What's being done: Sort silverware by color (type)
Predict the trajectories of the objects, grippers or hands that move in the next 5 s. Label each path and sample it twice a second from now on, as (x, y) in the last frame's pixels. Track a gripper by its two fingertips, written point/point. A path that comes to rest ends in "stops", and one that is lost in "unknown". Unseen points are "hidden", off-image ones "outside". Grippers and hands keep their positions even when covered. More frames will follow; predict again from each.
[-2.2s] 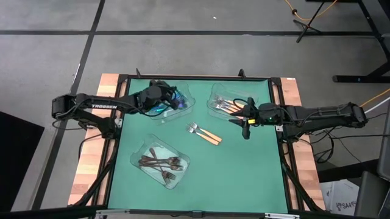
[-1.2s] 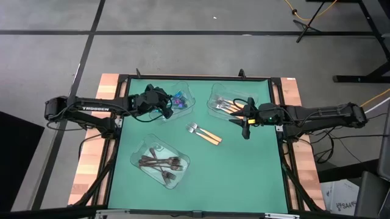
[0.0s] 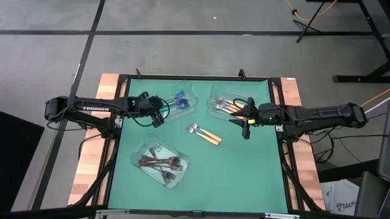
robot's left gripper: (161, 108)/(161, 109) (159, 109)/(160, 109) (159, 107)/(161, 110) (167, 103)/(169, 105) (171, 111)/(172, 114) (173, 121)/(174, 124) (173, 125)/(174, 129) stops
robot's right gripper: (229, 120)/(230, 115) (229, 120)/(230, 115) (228, 121)/(229, 116) (213, 122)/(214, 117) (196, 125)/(197, 120) (195, 130)/(196, 125) (198, 130)/(200, 126) (202, 130)/(203, 126) (203, 132)/(204, 128) (204, 134)/(206, 130) (205, 132)/(205, 132)

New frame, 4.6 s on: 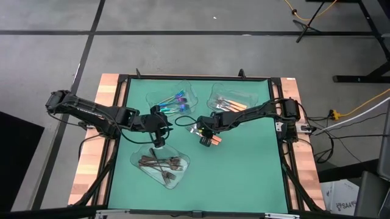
wooden-handled fork: (205, 132) (203, 131) (200, 129) (203, 126) (211, 121) (219, 116) (234, 106) stops
robot's left gripper: (173, 125)/(174, 129) (174, 124)/(174, 127) (162, 116)/(162, 120) (157, 117)/(157, 120) (150, 112)/(150, 115) (150, 112)/(151, 115) (150, 114)/(151, 117) (151, 114)/(152, 117) (154, 118)/(154, 121) stops
robot's right gripper: (204, 134)/(206, 130) (205, 132)/(205, 132) (200, 130)/(200, 129) (193, 125)/(193, 125) (198, 123)/(198, 122) (214, 118)/(214, 117) (229, 107)/(229, 106) (230, 103)/(230, 103) (229, 102)/(229, 101) (231, 108)/(231, 108) (233, 108)/(233, 107)

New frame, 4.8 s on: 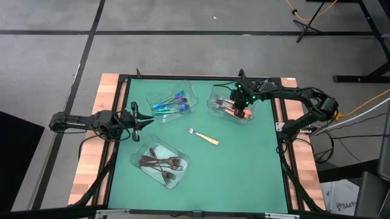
robot's right gripper: (232, 108)/(232, 108) (233, 105)/(233, 105) (233, 105)/(234, 104) (233, 106)/(234, 103) (231, 100)/(232, 97) (221, 94)/(222, 90) (208, 114)/(208, 110) (200, 131)/(200, 127) (200, 137)/(200, 133) stops

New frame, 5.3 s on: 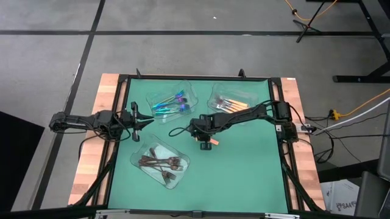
wooden-handled fork: (203, 136) (202, 136) (203, 134) (206, 131) (212, 124) (228, 104) (233, 99) (234, 103) stops
robot's right gripper: (200, 138)/(200, 135) (200, 136)/(200, 136) (200, 135)/(200, 135) (201, 132)/(201, 132) (208, 125)/(208, 125) (224, 104)/(224, 104) (234, 92)/(234, 92) (231, 101)/(231, 101) (231, 106)/(231, 105) stops

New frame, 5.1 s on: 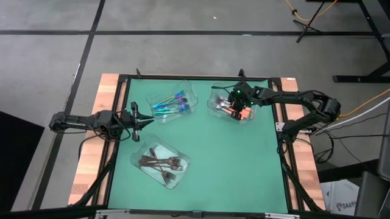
robot's right gripper: (230, 107)/(231, 105) (230, 108)/(231, 106) (223, 101)/(223, 100) (209, 110)/(209, 109) (220, 123)/(220, 123) (242, 127)/(242, 127) (244, 136)/(244, 136) (250, 134)/(250, 133) (248, 134)/(248, 134) (245, 127)/(245, 126) (244, 122)/(244, 122)

